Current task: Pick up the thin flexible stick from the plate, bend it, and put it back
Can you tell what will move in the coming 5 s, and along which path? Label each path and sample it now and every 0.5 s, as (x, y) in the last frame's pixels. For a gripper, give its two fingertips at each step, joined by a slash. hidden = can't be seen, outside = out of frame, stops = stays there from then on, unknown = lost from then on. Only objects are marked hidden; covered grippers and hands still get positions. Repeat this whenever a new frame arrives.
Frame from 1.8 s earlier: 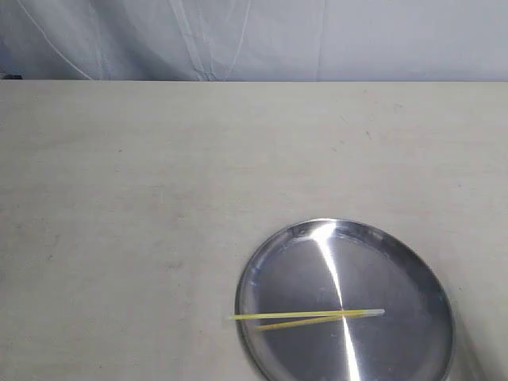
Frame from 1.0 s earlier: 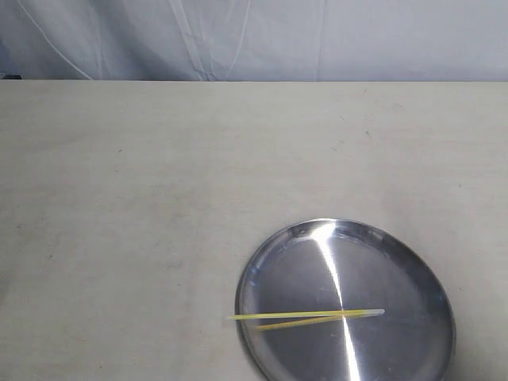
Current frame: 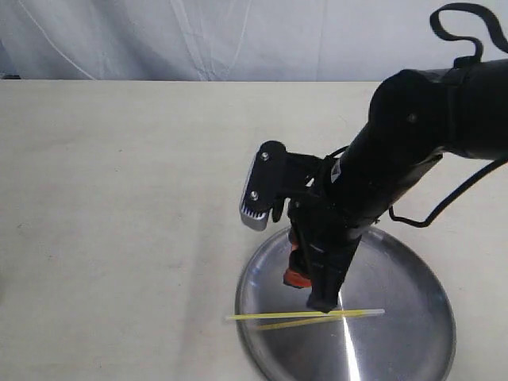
thin yellow flexible stick: (306, 314) (306, 314) (306, 314) (306, 314) (307, 313) (308, 312) (277, 263) (225, 187) (203, 173) (200, 158) (196, 143)
robot's left gripper: outside outside outside outside outside outside outside outside outside (36, 204)/(36, 203) (157, 213)/(195, 222)
robot's right gripper: (291, 284)/(296, 240) (300, 306)/(298, 260) (270, 333)/(267, 286) (263, 334)/(263, 289) (264, 339)/(264, 293) (259, 317)/(259, 307) (247, 283)/(248, 278) (187, 121)/(192, 119) (175, 97)/(180, 96) (187, 59)/(192, 59) (187, 41)/(193, 42)

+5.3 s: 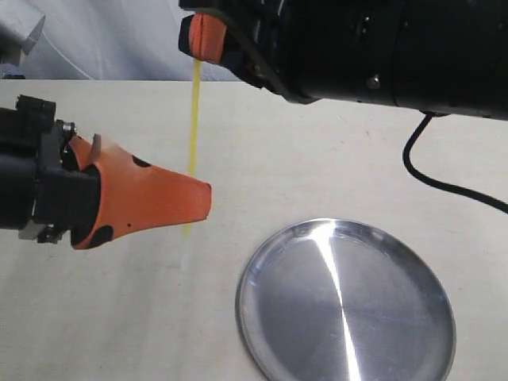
thin yellow flexible stick: (194, 133) (183, 128) (184, 129) (186, 134) (189, 143) (190, 150) (182, 140) (171, 113) (172, 97) (173, 92) (175, 89)
robot's left gripper: (174, 193)/(209, 205) (197, 202)/(200, 203) (198, 205)/(200, 206) (197, 212)/(199, 214) (196, 217)/(198, 218) (195, 220)/(198, 221) (184, 182)/(186, 183) (164, 131)/(167, 132) (155, 95)/(158, 95) (151, 78)/(154, 78) (158, 77)/(160, 76)
robot's right gripper: (186, 34)/(191, 37) (182, 29)/(187, 32) (183, 31)/(188, 33) (182, 57)/(187, 57) (183, 78)/(188, 77) (181, 105)/(186, 103) (187, 100)/(191, 99) (188, 97)/(193, 97) (190, 94)/(195, 93) (186, 100)/(191, 100) (185, 111)/(189, 110)

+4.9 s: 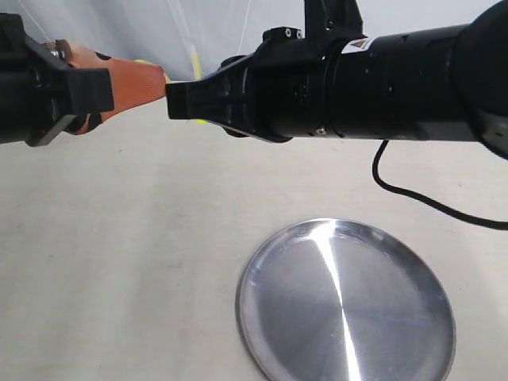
thin yellow flexible stick: (175, 88) (175, 91) (176, 95) (176, 98) (175, 101) (175, 103) (173, 112) (171, 121) (170, 125) (169, 140) (166, 204)
robot's left gripper: (158, 78)/(161, 78) (164, 79)/(166, 79) (166, 81)/(169, 80) (167, 81)/(170, 80) (167, 81)/(170, 80) (167, 80)/(170, 80) (171, 85)/(174, 84) (172, 96)/(175, 95) stops
robot's right gripper: (185, 109)/(190, 109) (184, 116)/(189, 115) (185, 120)/(189, 119) (178, 126)/(183, 125) (173, 124)/(178, 122) (173, 125)/(177, 124) (170, 135)/(174, 134) (168, 152)/(173, 151) (168, 156)/(172, 154) (167, 157)/(171, 156) (167, 153)/(172, 151)

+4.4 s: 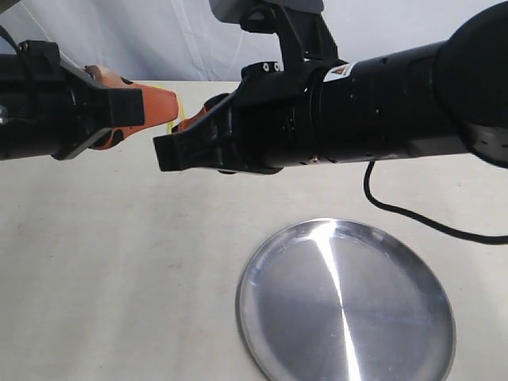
thin yellow flexible stick: (170, 127) (167, 191) (164, 255) (175, 298) (251, 263) (356, 252) (359, 263) (350, 292) (346, 304) stops
robot's left gripper: (172, 98)/(175, 98) (171, 96)/(174, 96) (142, 52)/(167, 41) (80, 23)/(97, 13) (75, 93)/(75, 92) (107, 167)/(108, 167) (103, 178)/(103, 178) (99, 178)/(99, 178) (87, 172)/(88, 172) outside outside
robot's right gripper: (167, 157)/(171, 156) (167, 153)/(172, 151) (147, 245)/(151, 242) (182, 219)/(186, 216) (247, 177)/(251, 174) (361, 184)/(365, 181) (357, 214)/(361, 212) (343, 242)/(364, 227) (368, 204)/(369, 203) (390, 155)/(391, 155) (403, 206)/(404, 206)

